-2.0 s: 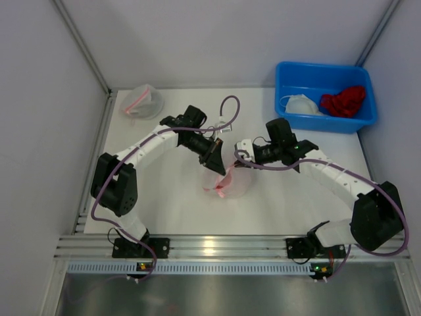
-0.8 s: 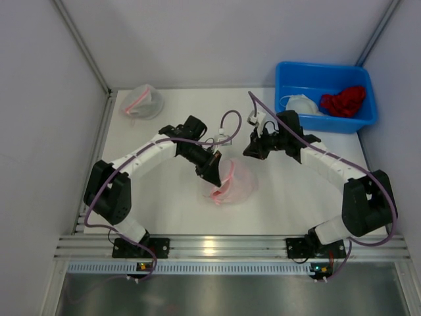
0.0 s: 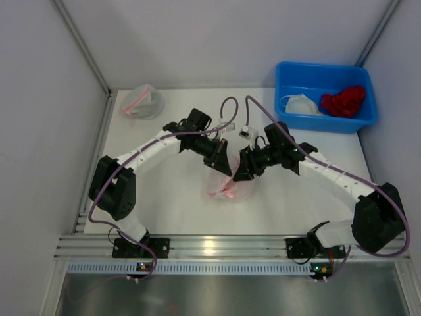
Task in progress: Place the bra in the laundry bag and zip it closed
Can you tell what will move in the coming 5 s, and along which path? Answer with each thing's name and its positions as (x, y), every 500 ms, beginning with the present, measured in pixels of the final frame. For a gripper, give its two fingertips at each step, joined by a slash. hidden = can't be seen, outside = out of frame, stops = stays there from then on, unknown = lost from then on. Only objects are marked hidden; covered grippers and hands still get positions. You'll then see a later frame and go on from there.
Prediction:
pink mesh laundry bag: (230, 180) (230, 179) (237, 170) (241, 170) (245, 178) (245, 182) (245, 182) (243, 177) (247, 163) (243, 169) (243, 173)
pink bra: (231, 184) (231, 184) (238, 174) (242, 173) (243, 180) (246, 183) (247, 182) (246, 180) (251, 168) (246, 173) (245, 176)
robot's left gripper: (232, 175)/(232, 175) (235, 175)/(235, 175) (208, 151)/(208, 151) (220, 158)/(220, 158) (226, 184)/(226, 184) (221, 175)/(221, 175) (222, 166)/(222, 166) (219, 171)/(218, 173) (226, 166)/(224, 178) (241, 174)/(236, 183) (239, 179)/(232, 188)
robot's right gripper: (233, 179)/(238, 175) (237, 176)/(237, 176) (248, 170)/(248, 170) (239, 172)/(247, 169) (264, 148)/(274, 148) (255, 150)/(264, 151) (250, 162)/(259, 167) (249, 161)/(249, 161) (242, 157)/(242, 157) (239, 158)/(239, 158) (239, 164)/(239, 164)

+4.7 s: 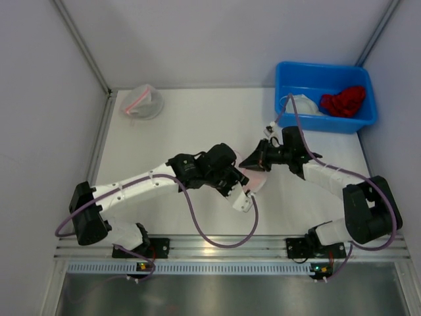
pink mesh laundry bag: (245, 172) (241, 174) (238, 176) (237, 176) (236, 176) (236, 176) (233, 173) (231, 172) (232, 174) stops
pink bra: (247, 175) (244, 178) (241, 179) (240, 180) (239, 179) (238, 179) (235, 176) (233, 174) stops
robot's left gripper: (240, 175)/(234, 184) (236, 183)/(230, 191) (240, 181)/(235, 189) (241, 181)/(236, 187) (243, 178)/(239, 182) (242, 178)/(241, 179) (231, 190)/(231, 190) (232, 192)/(232, 192) (238, 186)/(238, 186) (240, 185)/(240, 185) (234, 192)/(234, 192)
robot's right gripper: (240, 165)/(240, 165) (238, 164)/(239, 164) (239, 165)/(239, 165) (239, 166)/(239, 166) (239, 165)/(239, 166) (239, 165)/(239, 166) (239, 161)/(239, 161) (233, 145)/(240, 151) (239, 168)/(245, 171) (237, 169)/(237, 169) (236, 155)/(237, 156)

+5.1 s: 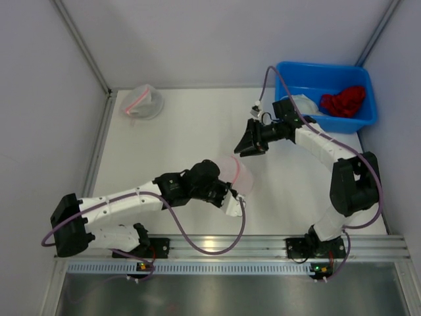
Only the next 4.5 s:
pink mesh laundry bag: (231, 176) (230, 177) (230, 174) (228, 165) (227, 158) (227, 151) (218, 119) (212, 99) stops
pink bra: (232, 178) (231, 178) (230, 175) (229, 167) (228, 160) (228, 152) (218, 120) (212, 100) stops
robot's left gripper: (234, 193)/(234, 193) (239, 186)/(239, 186) (239, 187)/(239, 187) (232, 185)/(232, 188) (226, 173)/(229, 187) (233, 171)/(236, 185) (220, 131)/(227, 141) (209, 110)/(221, 126) (188, 127)/(206, 140) (165, 162)/(184, 171)
robot's right gripper: (235, 152)/(240, 155) (237, 168)/(243, 172) (235, 166)/(235, 166) (233, 161)/(233, 161) (243, 158)/(243, 158) (244, 150)/(254, 156) (287, 135)/(298, 141) (288, 138)/(300, 142) (278, 151)/(293, 147) (264, 173)/(278, 165)

